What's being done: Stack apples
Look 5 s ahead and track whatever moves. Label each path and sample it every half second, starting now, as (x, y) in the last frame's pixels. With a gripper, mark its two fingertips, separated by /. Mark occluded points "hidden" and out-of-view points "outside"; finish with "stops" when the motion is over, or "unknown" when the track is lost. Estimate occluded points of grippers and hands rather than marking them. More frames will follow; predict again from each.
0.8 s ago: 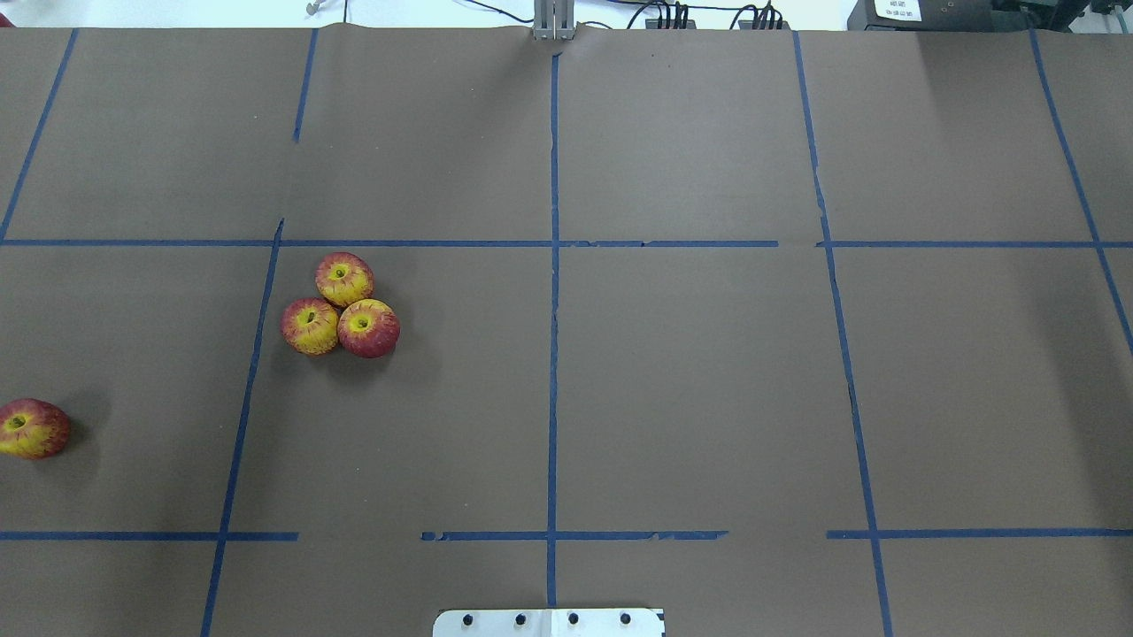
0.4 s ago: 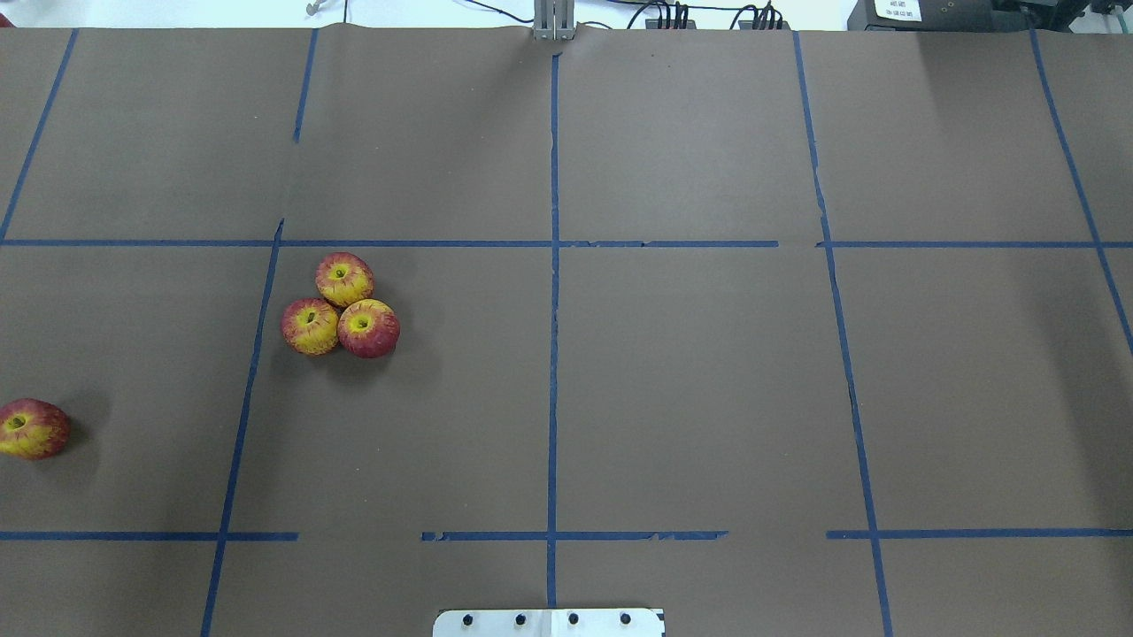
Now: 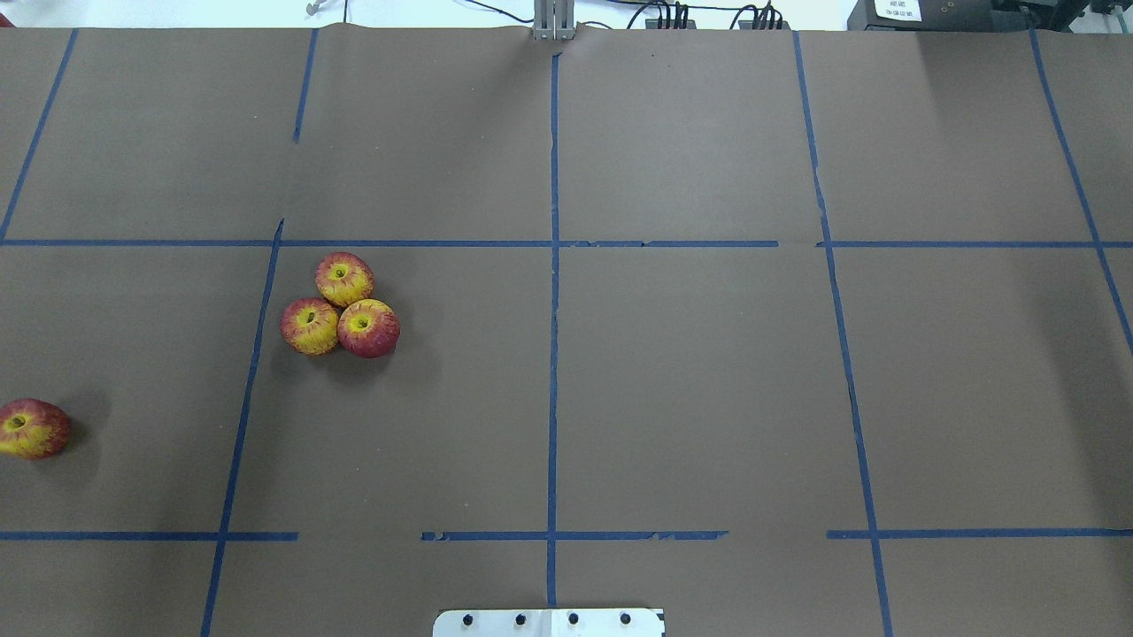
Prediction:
red-yellow apple: (32, 428) (32, 428) (32, 428) (32, 428) (32, 428) (32, 428) (77, 397) (130, 360) (200, 316) (269, 289) (304, 287)
robot's left gripper: outside outside outside/(44, 355) (5, 390)/(74, 391) outside/(59, 404) outside/(65, 424) (6, 433)/(65, 437) (68, 395)/(120, 397) (197, 321)/(247, 315) (259, 299)/(308, 289) (290, 302)/(339, 292)

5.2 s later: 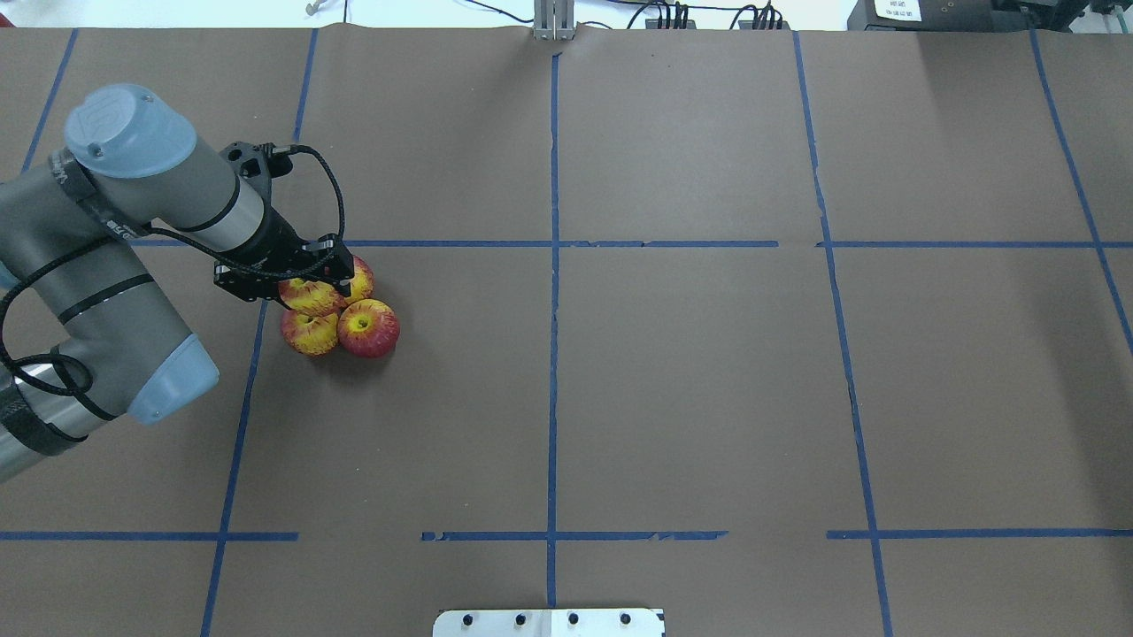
robot's left gripper: (294, 302)/(343, 291) (302, 304)/(352, 294) (300, 313)/(360, 301) (262, 296)/(332, 283) (108, 240)/(187, 231) outside outside outside outside outside outside

